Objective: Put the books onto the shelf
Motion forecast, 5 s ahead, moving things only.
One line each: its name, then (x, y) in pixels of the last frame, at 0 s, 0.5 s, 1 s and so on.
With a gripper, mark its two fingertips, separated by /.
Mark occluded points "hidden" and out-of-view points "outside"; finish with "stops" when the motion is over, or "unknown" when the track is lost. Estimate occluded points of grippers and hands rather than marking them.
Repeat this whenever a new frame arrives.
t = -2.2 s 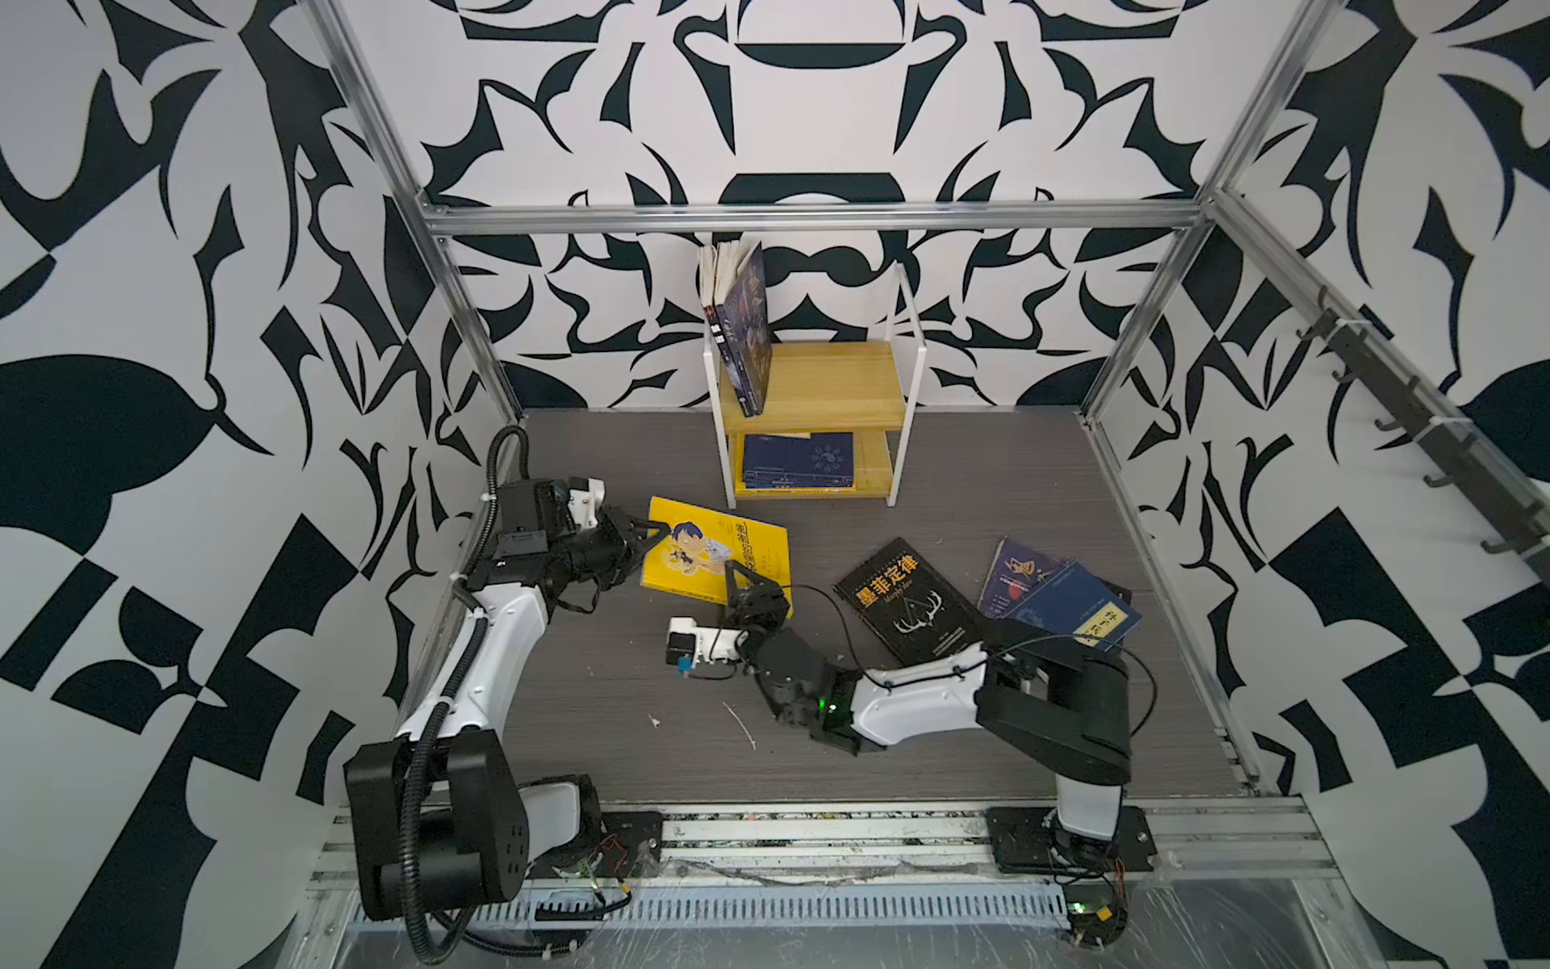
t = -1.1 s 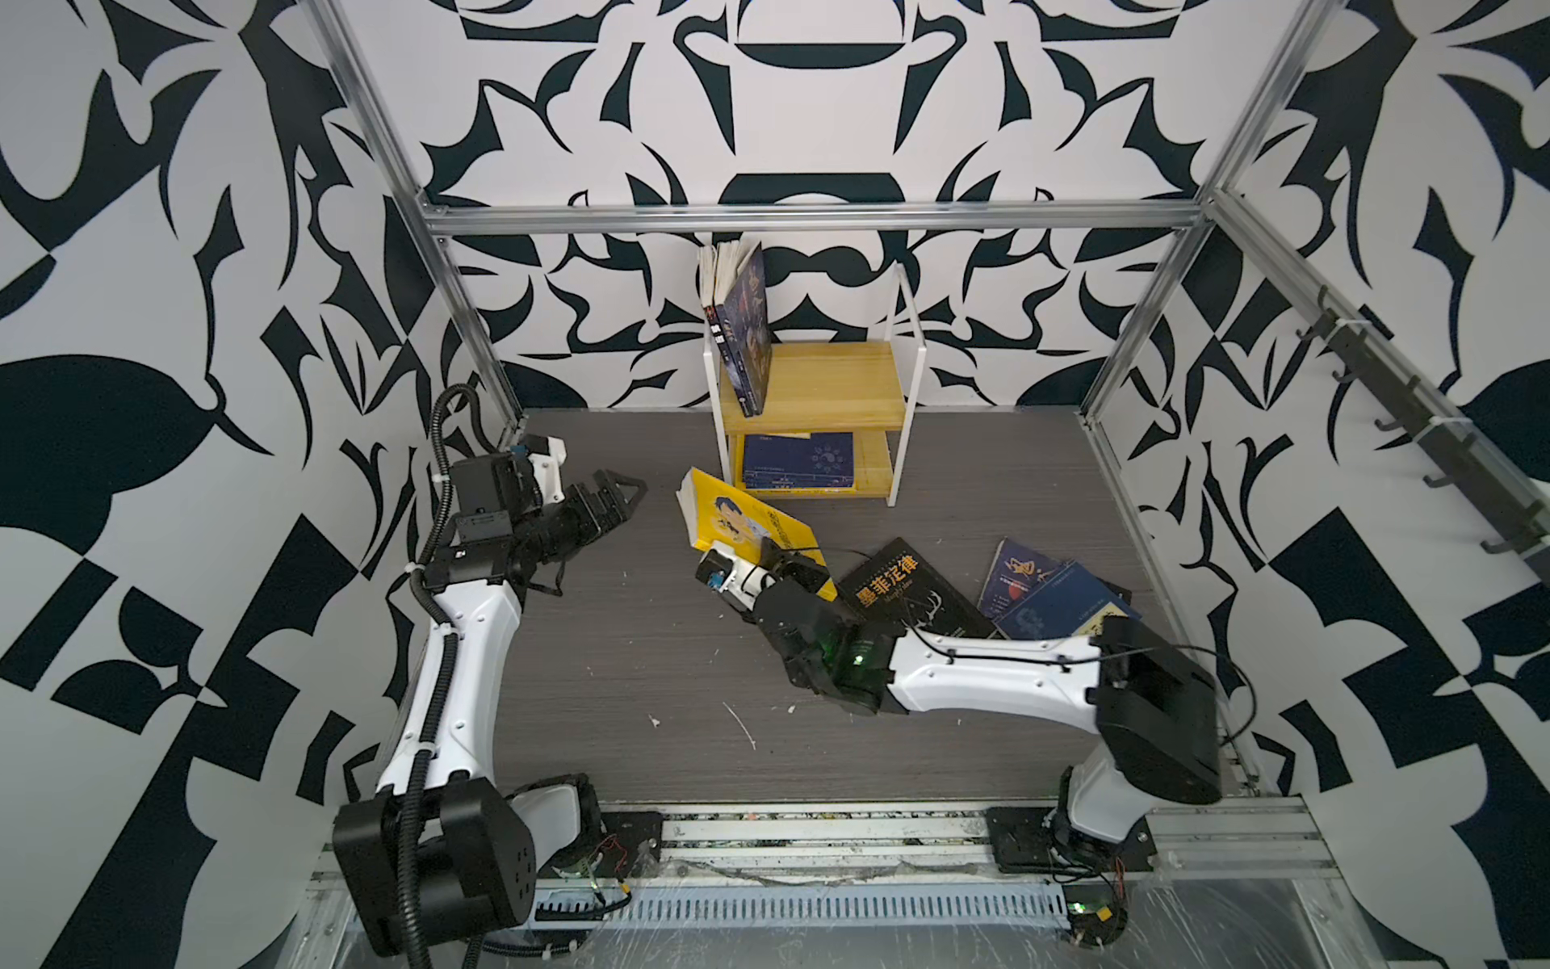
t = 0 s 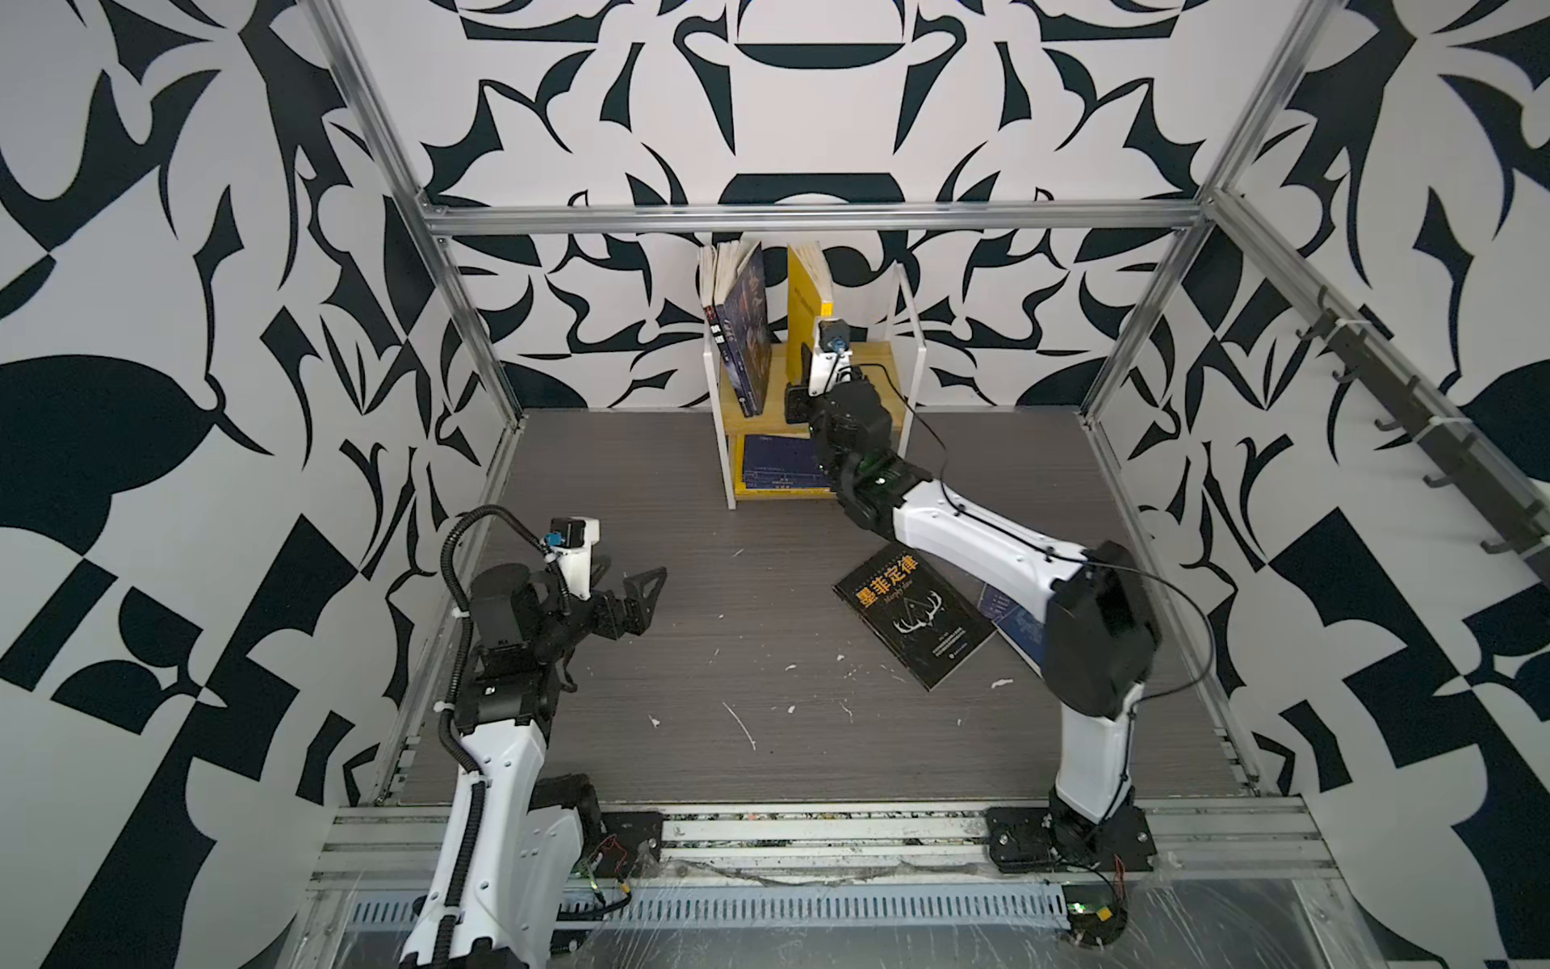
yellow book: (809, 317) (791, 315) (786, 315) (778, 316) (782, 319) (792, 324) (794, 325) (796, 327) (785, 329) (758, 329) (758, 329)
robot's right gripper: (809, 347)/(815, 347) (792, 333)/(797, 332) (775, 337)/(780, 337) (765, 341)/(774, 341) (751, 339)/(773, 336) (746, 352)/(772, 340) (721, 363)/(739, 351) (807, 381)/(808, 380) (794, 308)/(795, 308) (755, 313)/(755, 312) (753, 315)/(754, 315)

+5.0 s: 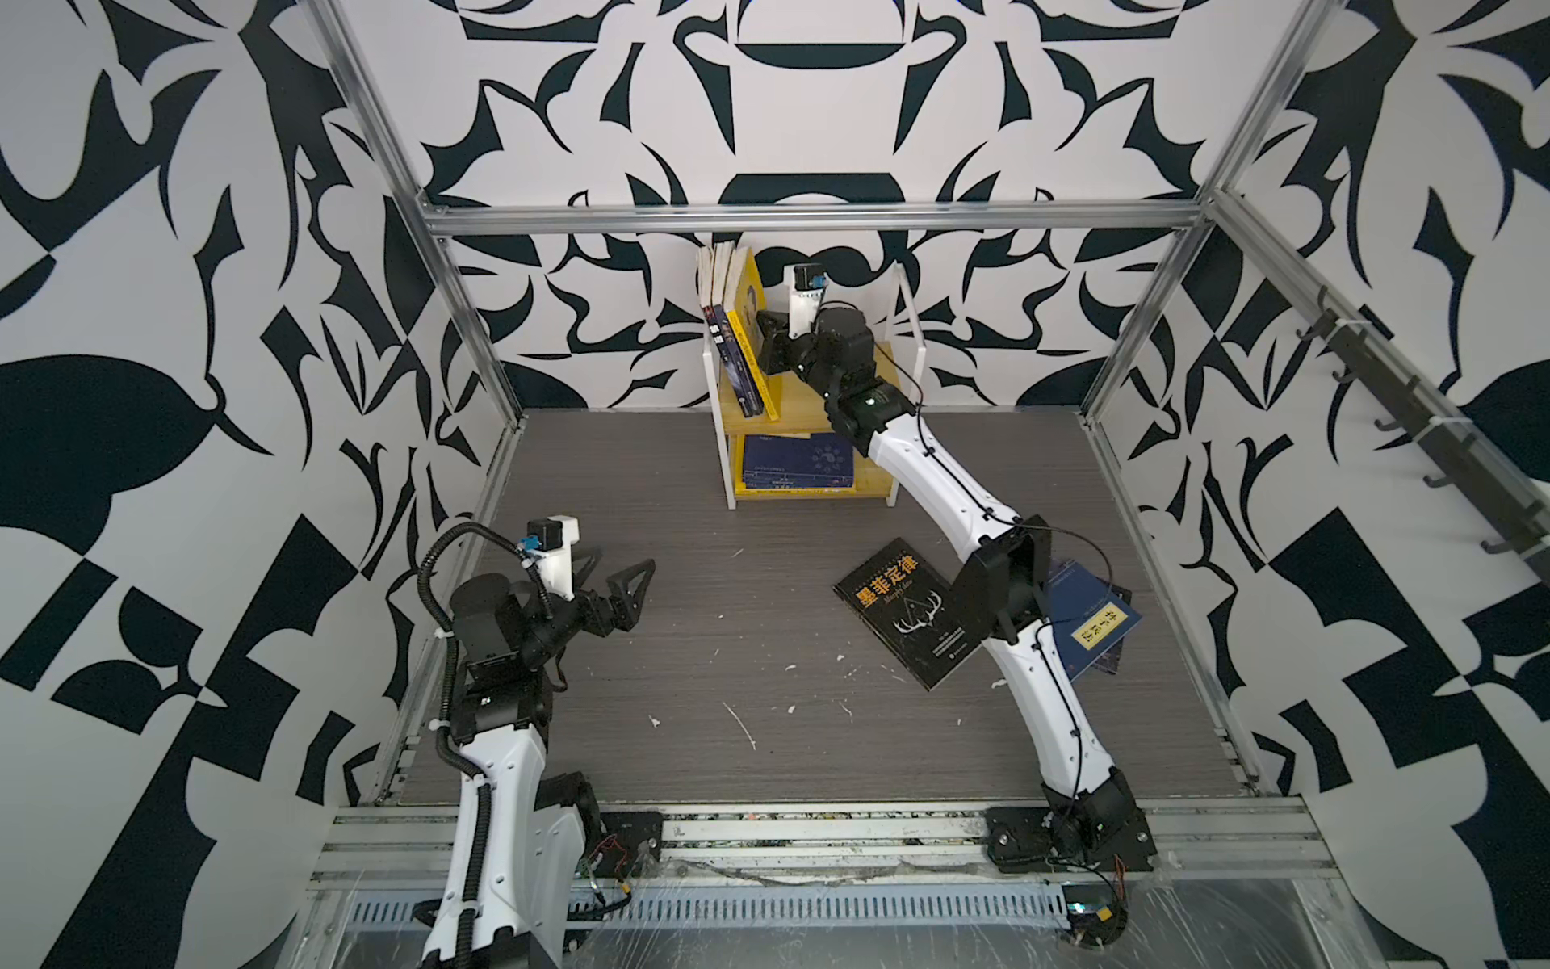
black book with antlers: (915, 610) (915, 610) (915, 610) (915, 610) (915, 610) (888, 622) (828, 637) (828, 637) (828, 637) (821, 623) (821, 616)
robot's left gripper: (599, 550)/(651, 563) (599, 550)/(651, 563) (611, 551)/(660, 561) (659, 537)/(706, 550) (716, 575)/(761, 573) (723, 596)/(765, 580) (734, 585)/(781, 573) (757, 592)/(804, 588) (767, 600)/(809, 596) (755, 619)/(788, 613) (755, 622)/(772, 617)
robot's right gripper: (753, 315)/(754, 315) (770, 324)/(804, 306) (819, 413)/(852, 394) (876, 512)/(917, 501) (915, 571)/(958, 575) (884, 600)/(921, 600) (839, 609)/(877, 607) (888, 666)/(927, 680) (870, 660)/(901, 675) (865, 610)/(893, 623) (858, 597)/(885, 607)

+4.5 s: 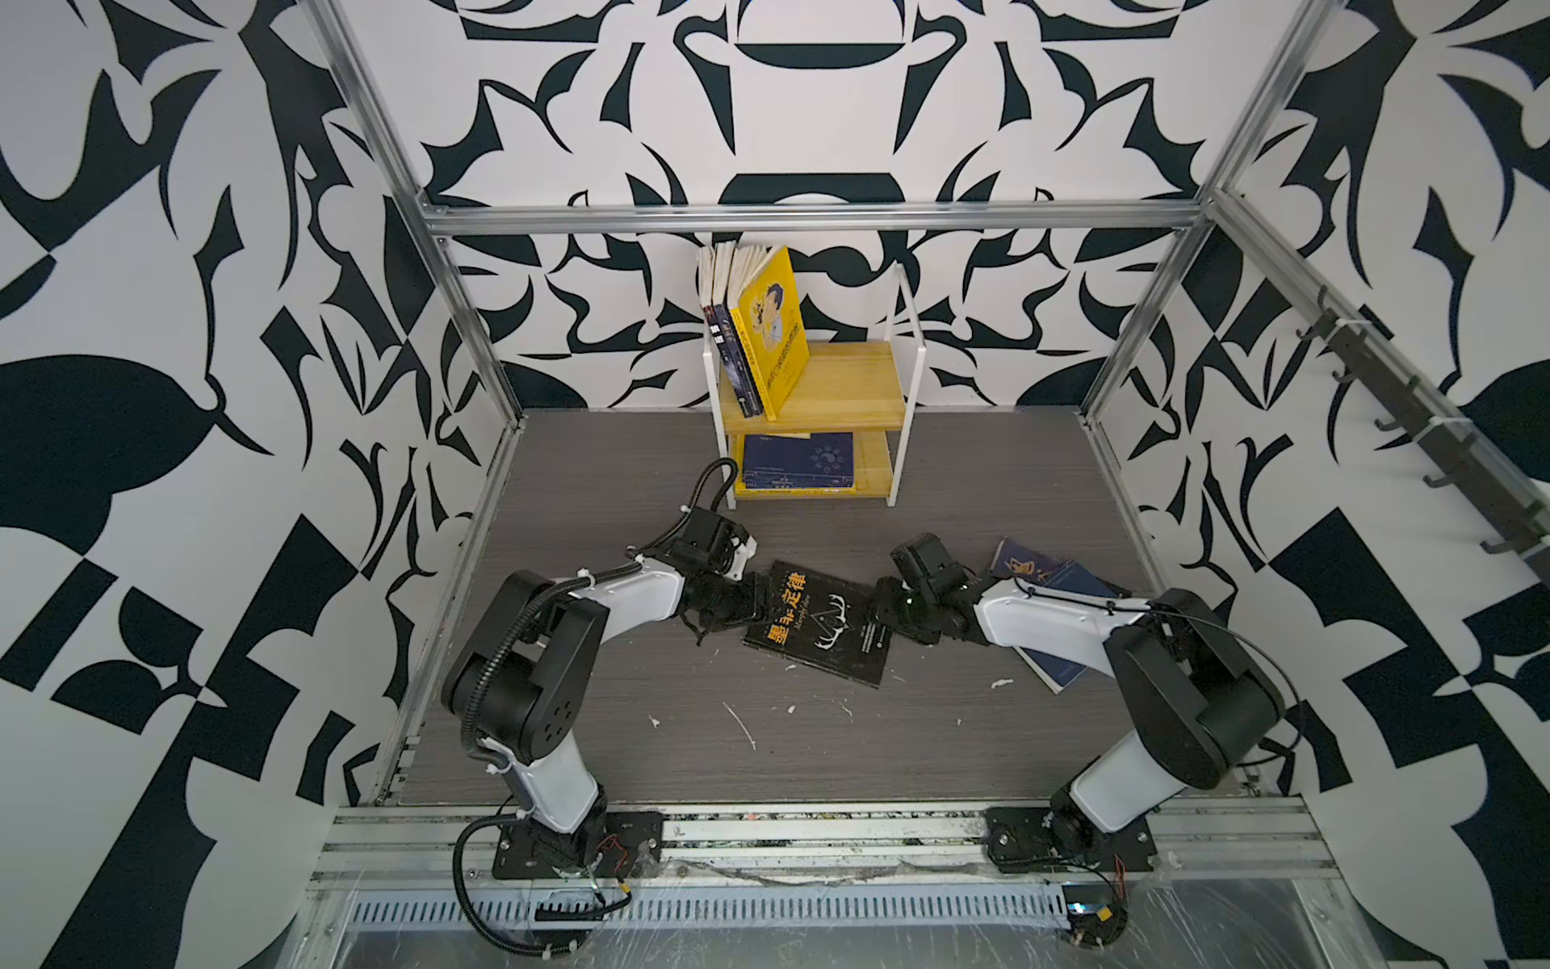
black book with antlers: (821, 623) (821, 616) (824, 611) (827, 608) (828, 603) (827, 599) (821, 577) (819, 456) (816, 356) (796, 325) (777, 325)
robot's left gripper: (755, 619)/(788, 613) (755, 622)/(772, 617) (762, 611)/(769, 607) (766, 602)/(773, 599) (766, 602)/(773, 599) (766, 601)/(772, 598) (730, 572)/(752, 561) (603, 526)/(647, 504) (553, 519)/(608, 501) stops
robot's right gripper: (865, 610)/(893, 623) (858, 597)/(885, 607) (858, 597)/(886, 608) (879, 612)/(936, 618) (834, 653)/(881, 614) (812, 666)/(840, 626) (828, 622)/(830, 620) (832, 515)/(834, 513) (830, 380)/(833, 379) (810, 357)/(814, 356) (781, 363)/(784, 362)

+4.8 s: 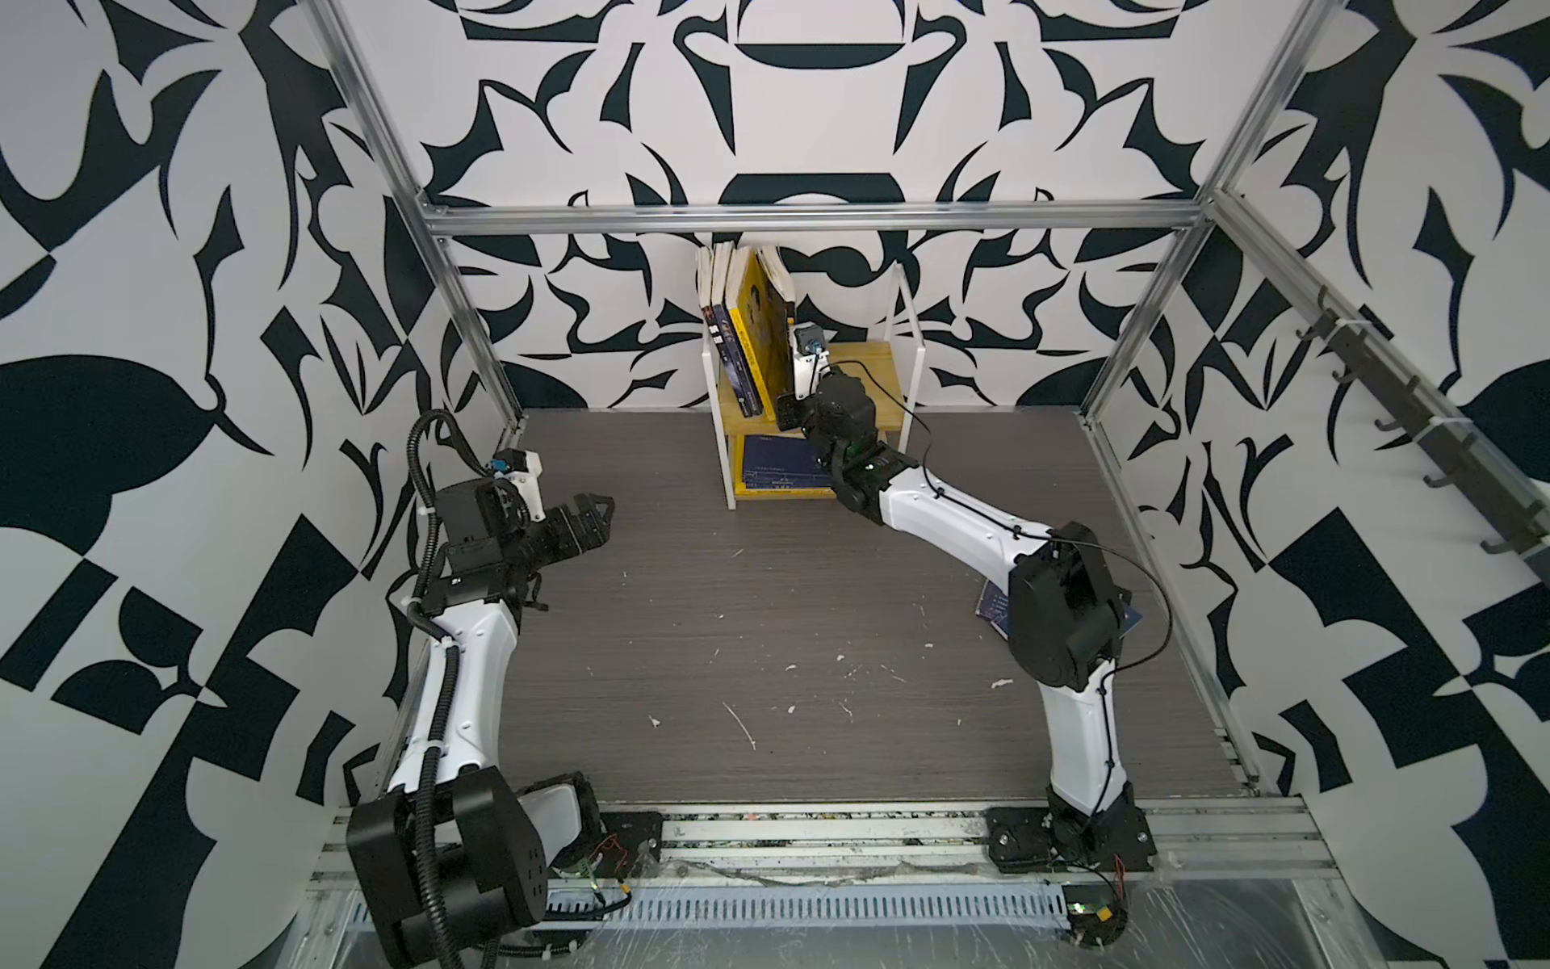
blue book with yellow label: (1066, 625) (1066, 625) (1066, 625) (1066, 625) (1066, 625) (1066, 625) (1066, 625) (1066, 625) (1065, 625) (1059, 624) (1017, 615)
purple illustrated book: (1054, 603) (1054, 603) (1054, 603) (1054, 603) (1054, 603) (1054, 603) (1054, 603) (1054, 603) (1054, 603) (1050, 602) (1013, 594)
robot's left gripper: (556, 520)/(611, 502) (558, 520)/(612, 503) (553, 521)/(607, 503) (554, 521)/(607, 502) (553, 521)/(606, 502) (554, 521)/(607, 502) (583, 516)/(635, 505) (626, 521)/(676, 518) stops
robot's right gripper: (788, 361)/(790, 361) (772, 365)/(780, 362) (779, 379)/(803, 356) (765, 388)/(794, 354) (761, 391)/(781, 368) (766, 390)/(789, 364) (865, 400)/(911, 377) (1045, 500)/(1103, 524) (1095, 574)/(1147, 619) (1094, 592)/(1141, 638) (1047, 578)/(1086, 618)

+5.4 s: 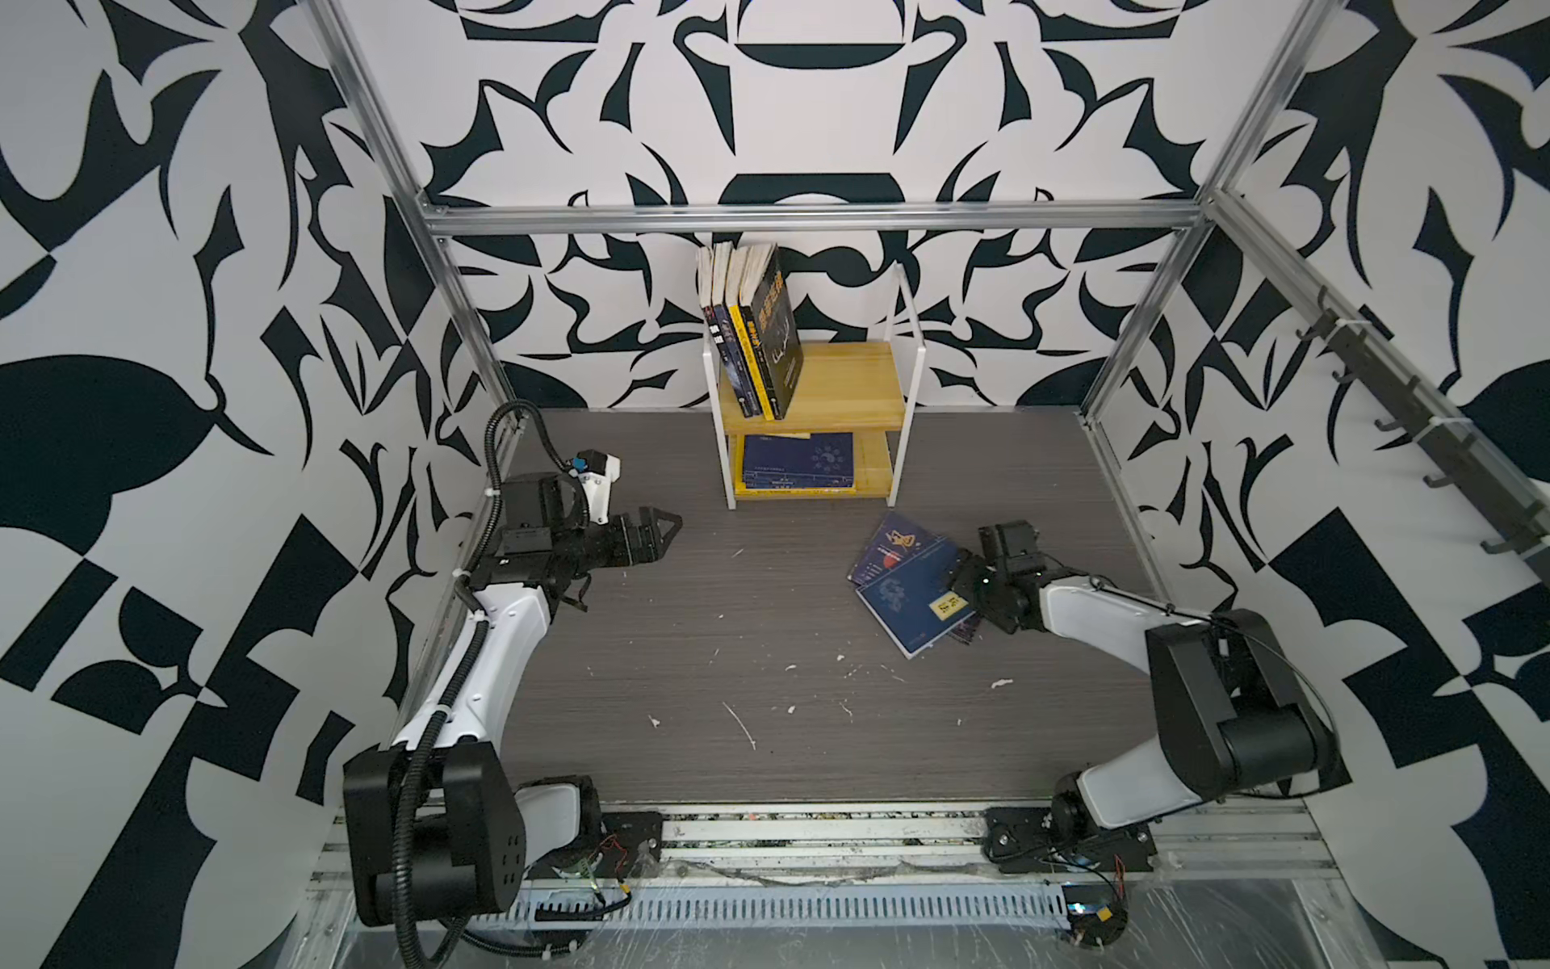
blue book with yellow label: (920, 596) (879, 591) (879, 591) (871, 595) (846, 608) (840, 610) (836, 614) (829, 614) (826, 603) (819, 603) (796, 603)
purple illustrated book: (923, 577) (881, 569) stops
robot's left gripper: (633, 526)/(682, 522) (689, 556)/(733, 548) (722, 585)/(757, 561) (733, 600)/(767, 573) (760, 597)/(789, 579) (771, 604)/(810, 599) (784, 607)/(811, 603) (787, 624)/(808, 620) (787, 629)/(808, 625) (733, 554)/(774, 564) (681, 525)/(722, 555)
robot's right gripper: (946, 578)/(988, 607) (900, 590)/(947, 614) (901, 548)/(950, 560) (874, 556)/(913, 563) (845, 567)/(885, 572) (889, 607)/(932, 625) (854, 618)/(886, 645) (842, 601)/(866, 622) (831, 599)/(841, 607) (830, 590)/(832, 590) (805, 602)/(807, 601)

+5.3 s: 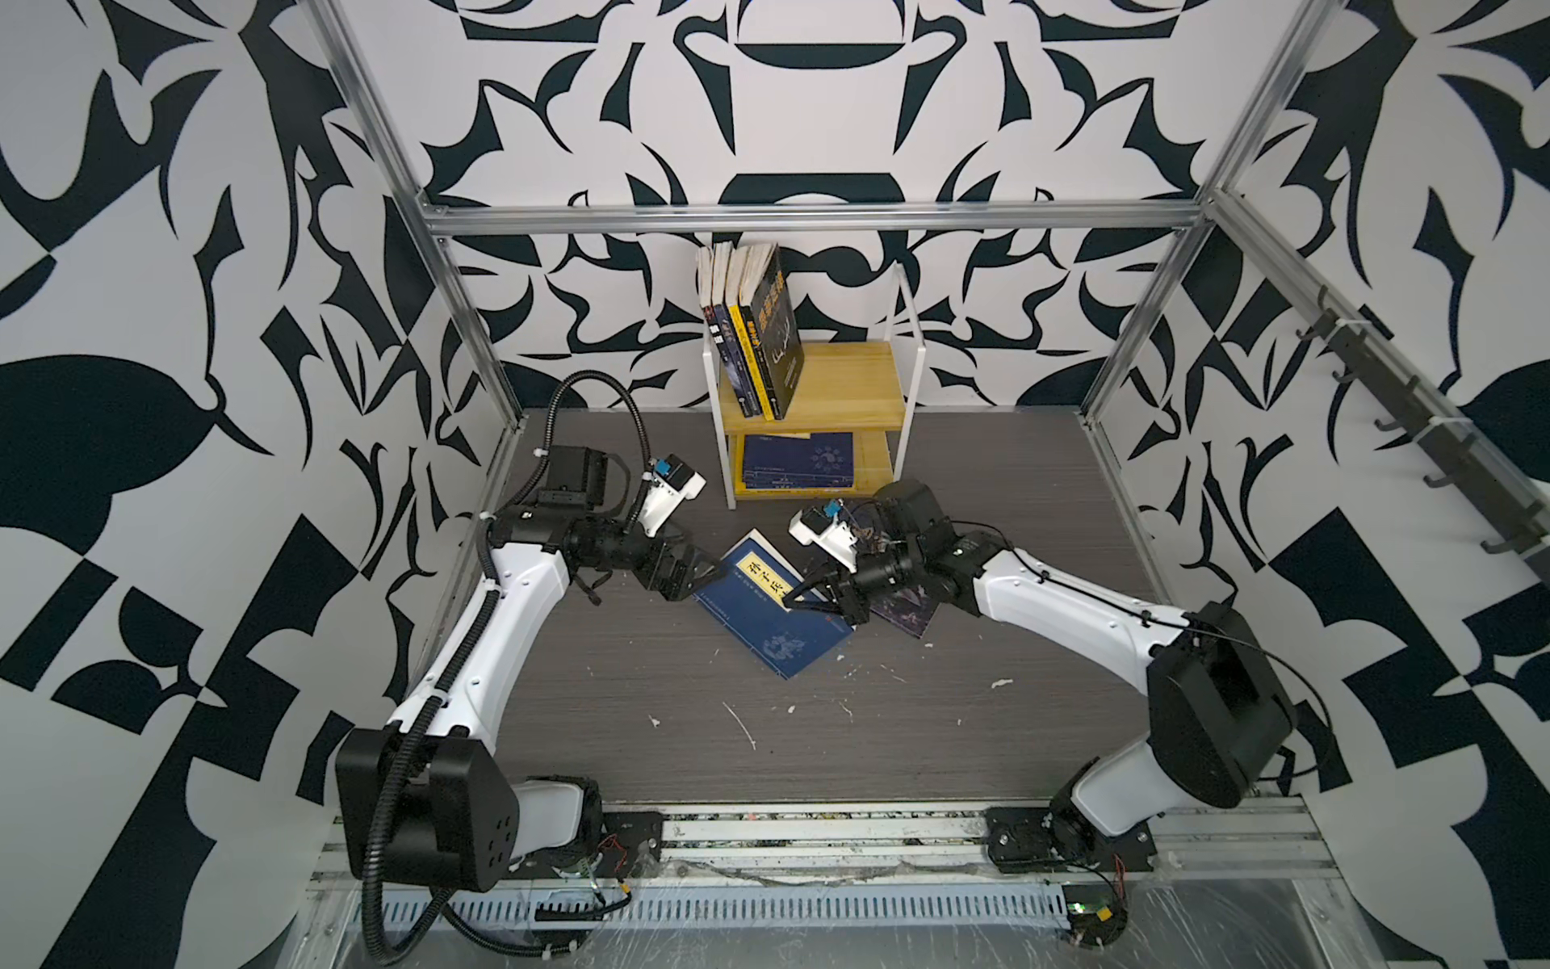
blue book with yellow label: (773, 603) (759, 584) (745, 563) (737, 538) (748, 541) (766, 518) (785, 486) (797, 464) stops
robot's left gripper: (695, 536)/(728, 572) (732, 574)/(734, 578) (718, 556)/(721, 556) (713, 535)/(715, 530) (700, 542)/(709, 524) (626, 539)/(668, 514) (574, 526)/(630, 511) stops
robot's right gripper: (787, 600)/(787, 599) (777, 588)/(777, 584) (788, 585)/(817, 523) (741, 592)/(763, 533) (751, 546)/(751, 543) (823, 517)/(823, 514) (804, 470)/(804, 467) (801, 490)/(801, 474) (804, 469)/(804, 466) (802, 477)/(803, 459) (801, 493)/(801, 473)

